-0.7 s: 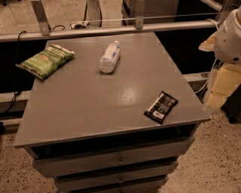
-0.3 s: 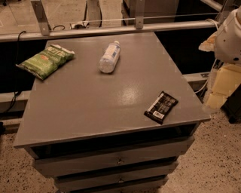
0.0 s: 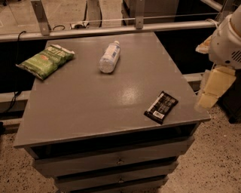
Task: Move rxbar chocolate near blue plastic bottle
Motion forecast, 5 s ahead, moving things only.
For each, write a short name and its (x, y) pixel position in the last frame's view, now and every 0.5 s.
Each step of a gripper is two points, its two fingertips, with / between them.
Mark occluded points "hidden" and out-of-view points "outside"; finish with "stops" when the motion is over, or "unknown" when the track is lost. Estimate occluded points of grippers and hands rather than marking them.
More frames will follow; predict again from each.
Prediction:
black rxbar chocolate bar: (161, 107) (161, 107) (161, 107) (161, 107) (161, 108) (161, 108) (161, 107) (164, 101) (172, 79) (177, 64) (164, 63)
robot gripper: (200, 109)/(197, 50) (177, 113)/(184, 64) (161, 121)/(174, 77) (156, 126)/(169, 85) (154, 126)/(165, 90) (153, 123)/(163, 95) (154, 118)/(159, 103) (157, 113)/(162, 99) (164, 91)/(170, 76) (169, 76)/(175, 60) (157, 74)/(162, 60)

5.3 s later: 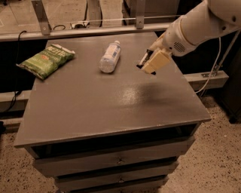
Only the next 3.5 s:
black rxbar chocolate bar: (152, 61) (137, 63) (129, 66) (126, 67) (125, 66) (126, 67) (127, 69) (127, 69)
robot gripper: (146, 72)/(150, 58) (131, 72)/(135, 60) (124, 75)/(128, 63) (120, 75)/(125, 64) (119, 74)/(124, 63) (118, 71)/(126, 53) (122, 71)/(134, 41) (126, 70)/(140, 34)

